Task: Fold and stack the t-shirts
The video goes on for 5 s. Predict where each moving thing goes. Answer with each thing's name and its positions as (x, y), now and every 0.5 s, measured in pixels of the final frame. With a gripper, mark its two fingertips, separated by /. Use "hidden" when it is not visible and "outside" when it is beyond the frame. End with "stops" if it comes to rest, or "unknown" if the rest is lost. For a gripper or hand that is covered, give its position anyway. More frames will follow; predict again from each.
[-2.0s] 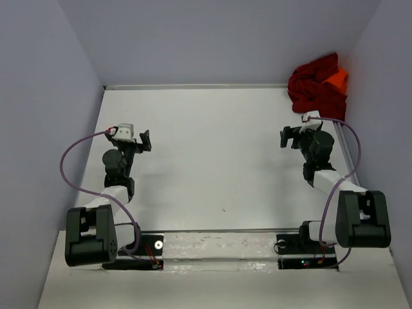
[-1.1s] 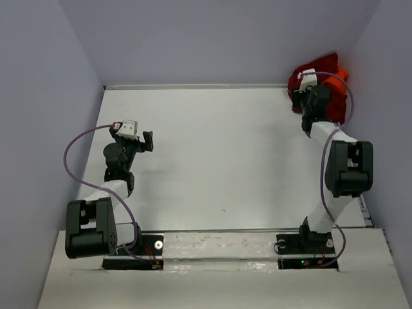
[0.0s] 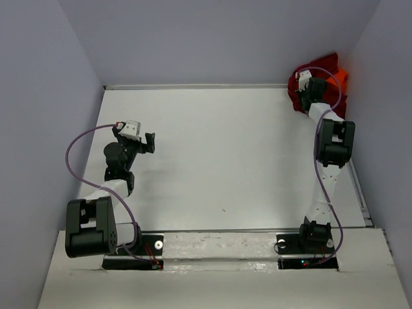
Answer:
dark red t-shirt: (318, 88) (316, 91) (282, 128) (267, 139) (257, 145) stops
robot's left gripper: (133, 128)/(154, 133) (134, 129)/(154, 134) (134, 128)/(154, 133) (135, 128)/(155, 133) (151, 128)/(169, 136) (181, 150)/(191, 164) (196, 167)/(201, 186) (207, 175)/(211, 196) (218, 173)/(222, 193) (218, 179)/(221, 199) (214, 180)/(214, 180)
robot's right gripper: (308, 102)/(308, 102) (307, 78)/(307, 78) (237, 134)/(237, 134) (206, 167)/(206, 167) (254, 119)/(268, 107) (277, 131)/(291, 124) (278, 133)/(292, 127) (279, 136)/(293, 130) stops

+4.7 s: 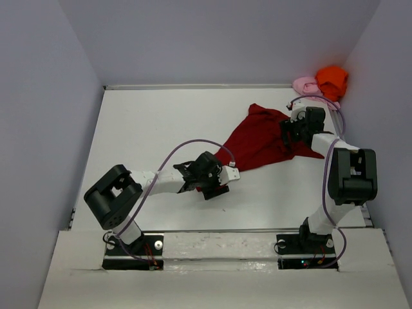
dark red t-shirt: (257, 145) (256, 142) (255, 141) (251, 142) (248, 142) (248, 142) (250, 141) (243, 140) (225, 135) (220, 136) (226, 143)
robot's left gripper: (214, 178)/(218, 194) (212, 178)/(212, 178) (182, 137)/(182, 137) (183, 142)/(183, 142) (183, 144)/(183, 144) (182, 143)/(182, 143) (180, 140)/(180, 140) (170, 128)/(170, 128) (157, 98)/(157, 98) (135, 95)/(135, 95) (116, 99)/(116, 99)
robot's right gripper: (281, 136)/(295, 131) (281, 136)/(295, 131) (278, 136)/(291, 131) (268, 135)/(279, 129) (260, 147)/(268, 141) (267, 141)/(267, 141) (285, 125)/(285, 125) (284, 125)/(284, 125) (298, 97)/(298, 97) (322, 90)/(322, 90) (347, 89)/(347, 89)

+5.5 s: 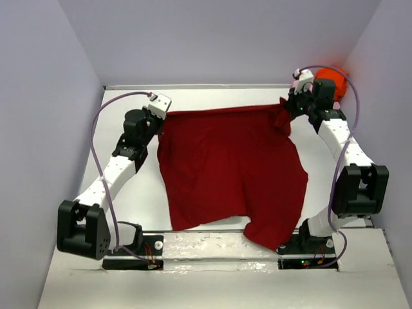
dark red t-shirt: (232, 167) (226, 169) (217, 170) stops
robot's left gripper: (161, 114)/(161, 114) (163, 122)/(163, 122) (157, 121)/(157, 121) (164, 124)/(164, 124) (166, 126)/(166, 126) (166, 126)/(166, 126) (166, 128)/(166, 128) stops
robot's right gripper: (288, 105)/(288, 105) (277, 126)/(281, 124) (280, 122)/(290, 119) (253, 119)/(266, 111) (245, 126)/(257, 119) (252, 123)/(252, 123) (247, 126)/(257, 120) (244, 128)/(251, 123) (249, 129)/(249, 129) (262, 109)/(262, 109) (283, 97)/(283, 97)

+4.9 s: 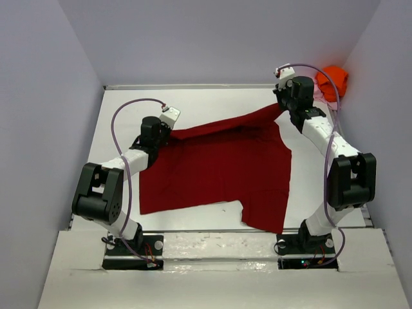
robot's right gripper: (282, 96)/(282, 96) (272, 112)/(272, 112) (253, 126)/(260, 122) (267, 118)/(274, 114) (266, 131)/(272, 128) (264, 139)/(271, 136) (260, 140)/(266, 137) (261, 141)/(262, 140) (263, 138)/(263, 138) (265, 121)/(267, 121) (267, 138)/(275, 135)

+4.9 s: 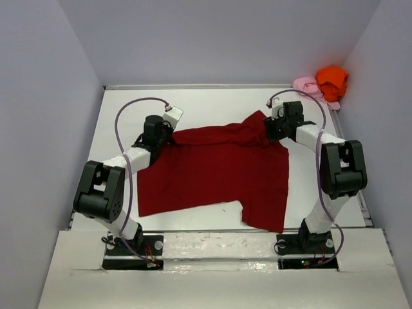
dark red t-shirt: (216, 170) (216, 170) (216, 170) (216, 170) (216, 170) (216, 170) (216, 169) (212, 161) (202, 150) (210, 150) (211, 132)
robot's left gripper: (166, 130)/(166, 130) (166, 130)/(166, 130) (166, 130)/(166, 130) (166, 130)/(166, 130) (166, 130)/(166, 130) (166, 131)/(166, 131) (166, 131)/(166, 131) (157, 124)/(157, 124) (112, 101)/(112, 101) (83, 123)/(83, 123) (118, 58)/(118, 58)
robot's right gripper: (267, 136)/(276, 132) (265, 141)/(273, 137) (263, 137)/(270, 134) (263, 135)/(267, 133) (261, 137)/(268, 134) (265, 136)/(265, 136) (272, 121)/(272, 121) (287, 109)/(287, 109) (323, 84)/(323, 84) (373, 102)/(373, 102) (320, 21)/(320, 21)

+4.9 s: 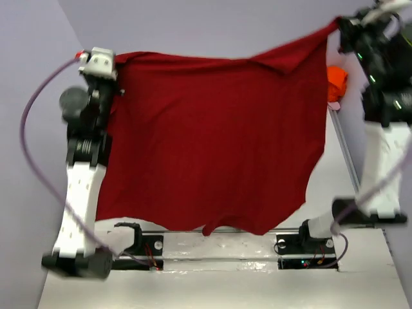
dark red t-shirt: (212, 138) (206, 105) (209, 126) (220, 154) (202, 140) (203, 141) (201, 142) (198, 144) (196, 146) stops
robot's left gripper: (114, 58)/(114, 58) (118, 74)/(118, 74) (103, 109)/(103, 109) (105, 87)/(105, 87) (133, 89)/(133, 89) (149, 105)/(149, 105) (141, 100)/(141, 100) (135, 101)/(135, 101) (136, 109)/(136, 109) (129, 106)/(137, 110) (127, 106)/(140, 113)
robot's right gripper: (344, 17)/(344, 17) (296, 63)/(296, 63) (349, 92)/(349, 92) (384, 59)/(384, 59) (295, 67)/(295, 67) (276, 94)/(276, 94) (276, 92)/(276, 92) (274, 114)/(274, 114) (270, 131)/(278, 127) (262, 109)/(272, 104) (245, 126)/(254, 123)

